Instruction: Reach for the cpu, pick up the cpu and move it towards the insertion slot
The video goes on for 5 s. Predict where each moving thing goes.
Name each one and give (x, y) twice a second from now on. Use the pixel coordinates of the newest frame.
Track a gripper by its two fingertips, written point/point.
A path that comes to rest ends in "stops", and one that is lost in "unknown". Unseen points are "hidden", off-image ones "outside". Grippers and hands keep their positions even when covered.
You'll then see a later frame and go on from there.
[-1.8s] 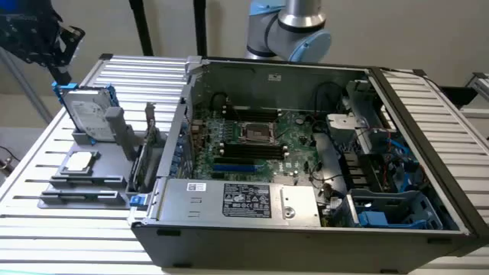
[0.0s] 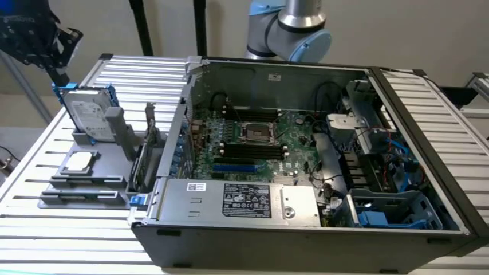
black two-finger gripper: (61, 86)/(66, 82) (50, 88)/(56, 84) (39, 91)/(46, 86) (34, 92)/(42, 88) (31, 93)/(43, 90) (25, 93)/(46, 92) (19, 93)/(51, 94) (14, 93)/(56, 96) (17, 98)/(58, 100) (21, 105)/(62, 106) (26, 111)/(66, 113)

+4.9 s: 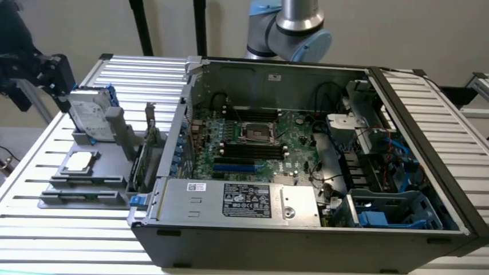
black two-finger gripper: (25, 110)/(66, 112) (28, 115)/(68, 117) (31, 121)/(70, 122) (34, 125)/(73, 127) (36, 129)/(75, 130) (38, 133)/(76, 133) (39, 136)/(76, 137) (41, 139)/(77, 140) (43, 141)/(79, 142) (44, 144)/(80, 144) (46, 146)/(81, 146)

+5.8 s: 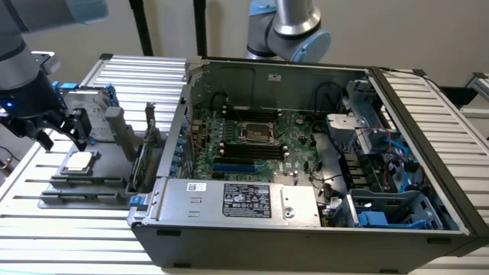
black two-finger gripper: (49, 150)/(83, 150) (52, 152)/(85, 152) (54, 155)/(87, 155) (57, 157)/(90, 158) (59, 158)/(91, 159) (60, 159)/(92, 161) (61, 161)/(93, 162) stops

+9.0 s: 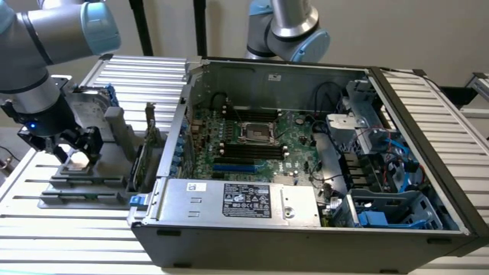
silver square CPU: (79, 161) (79, 161) (79, 161) (79, 161) (78, 161) (75, 158) (71, 153) (65, 146) (65, 138) (68, 129) (72, 120)
black two-finger gripper: (65, 163)/(94, 163) (66, 163)/(93, 163) (67, 163)/(93, 163) (68, 163)/(92, 163) (68, 162)/(91, 163) (65, 159)/(89, 159) (60, 154)/(85, 154) (54, 146)/(80, 147) (54, 138)/(81, 139) (57, 130)/(85, 131) (60, 121)/(89, 122)

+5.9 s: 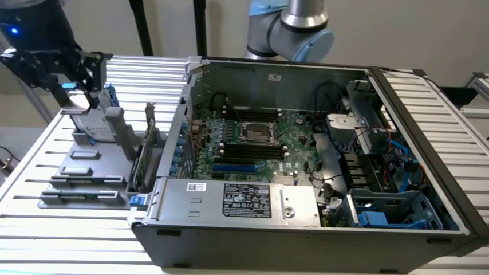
silver square CPU: (78, 104) (89, 99) (101, 94) (114, 91) (128, 90) (141, 88) (155, 86) (168, 85) (182, 84) (195, 84) (206, 84)
black two-finger gripper: (65, 105)/(96, 107) (76, 101)/(107, 102) (87, 96)/(118, 98) (100, 93)/(131, 95) (113, 91)/(145, 94) (127, 89)/(158, 92) (140, 88)/(171, 91) (153, 88)/(184, 90) (167, 87)/(197, 89) (180, 87)/(211, 89) (190, 87)/(222, 89)

